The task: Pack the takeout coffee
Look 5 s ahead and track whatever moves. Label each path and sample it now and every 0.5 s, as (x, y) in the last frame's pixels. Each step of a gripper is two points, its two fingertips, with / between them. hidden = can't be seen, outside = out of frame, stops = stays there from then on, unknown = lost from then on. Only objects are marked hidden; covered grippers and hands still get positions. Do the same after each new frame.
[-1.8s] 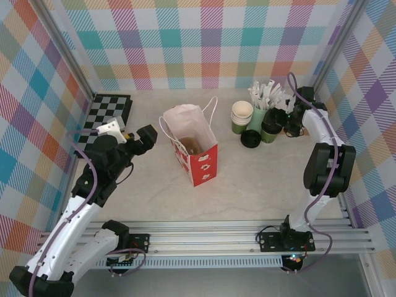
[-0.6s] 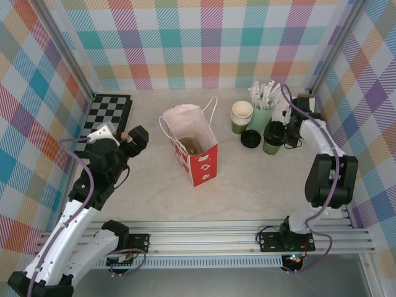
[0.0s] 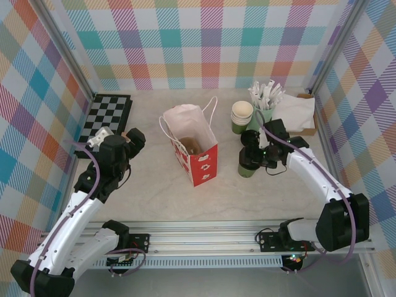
green coffee cup with black lid: (248, 166) (247, 170) (246, 174) stops
robot's right gripper: (242, 159)/(259, 162) (238, 165)/(256, 167) (239, 170)/(260, 171) (240, 169)/(263, 171) (238, 171)/(261, 172) stops

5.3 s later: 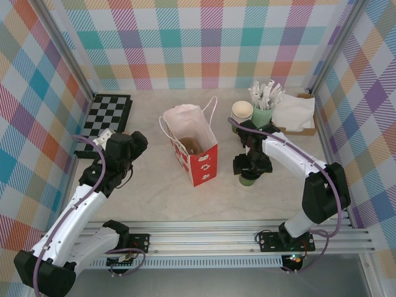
green coffee cup with black lid: (249, 175) (252, 170) (251, 153) (250, 135) (231, 137) (213, 138) (198, 139) (197, 142) (196, 144) (196, 147) (197, 150)
robot's left gripper: (120, 153)/(138, 137) (125, 135)/(146, 122) (145, 97)/(165, 96) (164, 101)/(178, 106) (176, 106)/(179, 107) (181, 109)/(183, 110) (169, 104)/(184, 108) (142, 119)/(162, 114) (160, 134)/(170, 131) (166, 138)/(166, 138) (173, 146)/(182, 145)
robot's right gripper: (240, 173)/(260, 172) (243, 169)/(263, 167) (249, 155)/(270, 153) (247, 139)/(269, 134) (214, 132)/(234, 121) (190, 132)/(209, 122) (188, 136)/(208, 127) (185, 138)/(204, 129) (184, 139)/(203, 130) (190, 144)/(209, 136) (196, 149)/(214, 141)

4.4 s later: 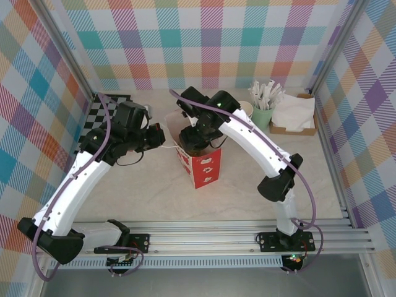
green coffee cup with black lid: (196, 146) (197, 149) (199, 152) (200, 154) (202, 154) (204, 155) (208, 156) (211, 159) (212, 161) (213, 162) hidden
red patterned paper bag: (195, 147) (196, 148) (198, 148) (199, 149) (201, 151) (203, 152) (205, 153) (207, 152) stops
robot's left gripper: (163, 137)/(163, 137) (177, 146)/(182, 146) (136, 119)/(157, 117) (173, 105)/(187, 111) (184, 110)/(186, 111) (186, 114)/(186, 114) stops
robot's right gripper: (189, 144)/(207, 136) (195, 147)/(214, 139) (196, 150)/(215, 143) (192, 149)/(211, 142) (194, 149)/(213, 142) (198, 151)/(217, 143) (202, 154)/(219, 144) (205, 158)/(222, 148) (208, 163)/(224, 153) stops

